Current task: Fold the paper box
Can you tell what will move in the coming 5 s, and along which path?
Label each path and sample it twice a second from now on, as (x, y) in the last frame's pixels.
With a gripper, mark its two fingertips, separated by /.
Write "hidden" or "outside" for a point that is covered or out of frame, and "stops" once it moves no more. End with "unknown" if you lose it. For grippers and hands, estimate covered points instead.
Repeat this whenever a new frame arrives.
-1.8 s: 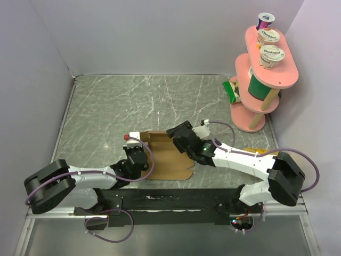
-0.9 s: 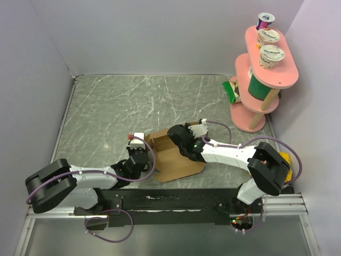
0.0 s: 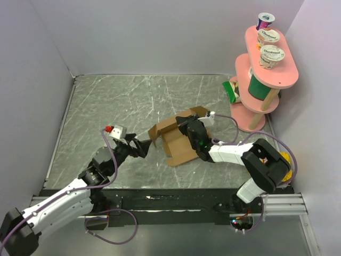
brown cardboard box: (182, 136) (187, 135) (188, 135) (189, 135) (192, 136) (195, 136) (194, 137) (193, 138) stops
robot's left gripper: (136, 134)/(151, 139) (136, 135)/(150, 137) (144, 129)/(155, 131) (146, 125)/(157, 126) (159, 131)/(169, 134) (161, 129)/(172, 132) (166, 130)/(176, 135) (168, 129)/(176, 132) (170, 130)/(177, 132) (167, 136)/(176, 138) (168, 136)/(174, 137)
robot's right gripper: (178, 117)/(178, 117) (186, 116)/(186, 116) (187, 117)/(187, 117) (187, 117)/(187, 117) (188, 117)/(188, 117) (190, 116)/(190, 116) (188, 118)/(188, 118) stops

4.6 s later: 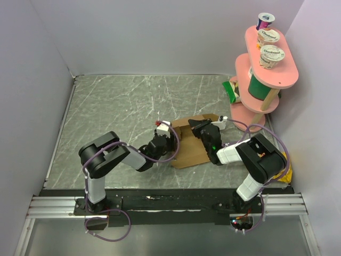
brown cardboard box: (194, 140) (191, 139) (185, 147) (185, 147) (186, 155) (179, 165) (175, 171) (175, 172) (173, 172) (171, 170) (170, 167)
robot's left gripper: (168, 136)/(177, 138) (165, 138)/(171, 139) (162, 144)/(165, 145) (162, 144)/(164, 145) (165, 145)/(167, 146) (162, 147)/(163, 147) (160, 150)/(161, 151) (160, 153)/(161, 153) (160, 153)/(160, 153) (158, 146)/(163, 150) (154, 143)/(163, 149)
robot's right gripper: (190, 121)/(190, 121) (188, 121)/(188, 121) (183, 126)/(183, 126) (184, 127)/(185, 128) (193, 127)/(202, 134) (196, 134)/(209, 131) (176, 146)/(185, 138) (173, 155)/(180, 149) (173, 157)/(179, 152) (172, 155)/(179, 150) (173, 153)/(180, 148)

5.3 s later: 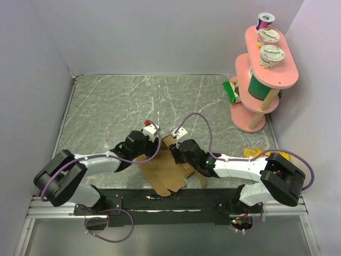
brown cardboard box: (168, 166) (168, 165) (168, 165) (167, 165) (168, 165) (169, 165) (168, 165) (168, 165) (169, 164) (166, 160) (164, 156)
robot's left gripper: (153, 142)/(160, 147) (158, 141)/(164, 146) (153, 144)/(163, 151) (150, 146)/(159, 150) (156, 140)/(163, 144) (160, 141)/(165, 143) (161, 142)/(164, 142) (162, 141)/(167, 142) (152, 143)/(167, 145) (142, 143)/(156, 146) (135, 144)/(149, 147)
robot's right gripper: (172, 153)/(179, 148) (172, 152)/(179, 148) (172, 153)/(179, 148) (172, 153)/(179, 147) (171, 153)/(178, 148) (171, 153)/(177, 148) (170, 153)/(177, 148) (171, 152)/(178, 147) (172, 152)/(179, 146) (169, 148)/(175, 142) (156, 142)/(164, 128)

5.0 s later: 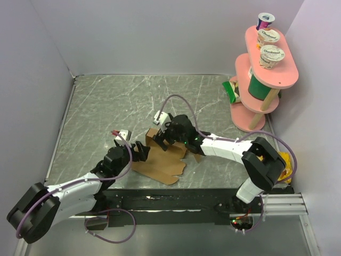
brown cardboard box: (164, 156) (163, 156) (161, 154) (160, 151) (158, 151) (158, 152) (159, 152) (152, 148) (151, 148) (151, 147) (153, 145)
robot's left gripper: (135, 144)/(149, 146) (137, 138)/(150, 140) (144, 133)/(151, 135) (148, 129)/(151, 130) (149, 130)/(151, 130) (147, 133)/(150, 134) (144, 132)/(148, 132) (135, 131)/(139, 131) (132, 132)/(144, 132) (138, 129)/(143, 130) (139, 127)/(142, 128)
robot's right gripper: (156, 141)/(165, 127) (177, 128)/(190, 117) (197, 142)/(207, 141) (198, 147)/(206, 146) (189, 151)/(198, 150) (183, 144)/(193, 144) (191, 137)/(204, 141) (187, 145)/(195, 144) (188, 146)/(195, 142) (188, 147)/(196, 143) (186, 150)/(193, 146)

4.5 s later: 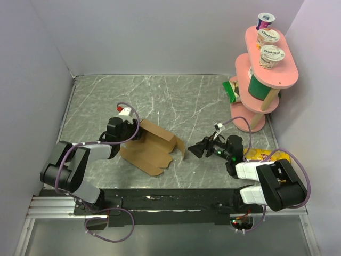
brown cardboard box: (151, 147) (153, 145) (155, 144) (155, 143) (158, 141) (161, 138) (165, 135) (160, 138) (155, 142) (152, 145) (152, 146)
robot's right gripper: (188, 147)/(196, 143) (186, 150)/(193, 146) (182, 142)/(190, 137) (176, 141)/(181, 138) (173, 137)/(180, 134) (175, 132)/(183, 128) (174, 123)/(182, 118) (178, 130)/(189, 121) (194, 136)/(204, 132) (187, 142)/(195, 135) (180, 145)/(187, 137)

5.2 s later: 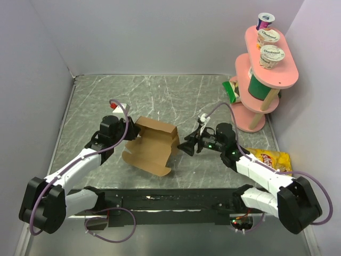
brown cardboard box: (152, 146) (156, 142) (159, 141) (158, 141) (159, 140) (159, 140) (158, 140) (158, 140) (159, 139) (160, 139) (162, 138)
robot's left gripper: (137, 128)/(140, 129) (137, 131)/(139, 131) (137, 136)/(139, 136) (136, 135)/(139, 135) (128, 135)/(144, 136) (140, 113)/(153, 115) (145, 120)/(156, 125) (148, 120)/(157, 123) (150, 120)/(158, 123) (152, 120)/(159, 124) (154, 121)/(161, 124)
robot's right gripper: (177, 146)/(184, 138) (174, 141)/(182, 134) (172, 137)/(181, 131) (170, 134)/(178, 128) (170, 133)/(179, 128) (174, 130)/(179, 127) (174, 130)/(179, 128) (168, 131)/(172, 129) (166, 132)/(170, 130) (164, 127)/(169, 127) (163, 126)/(169, 126)

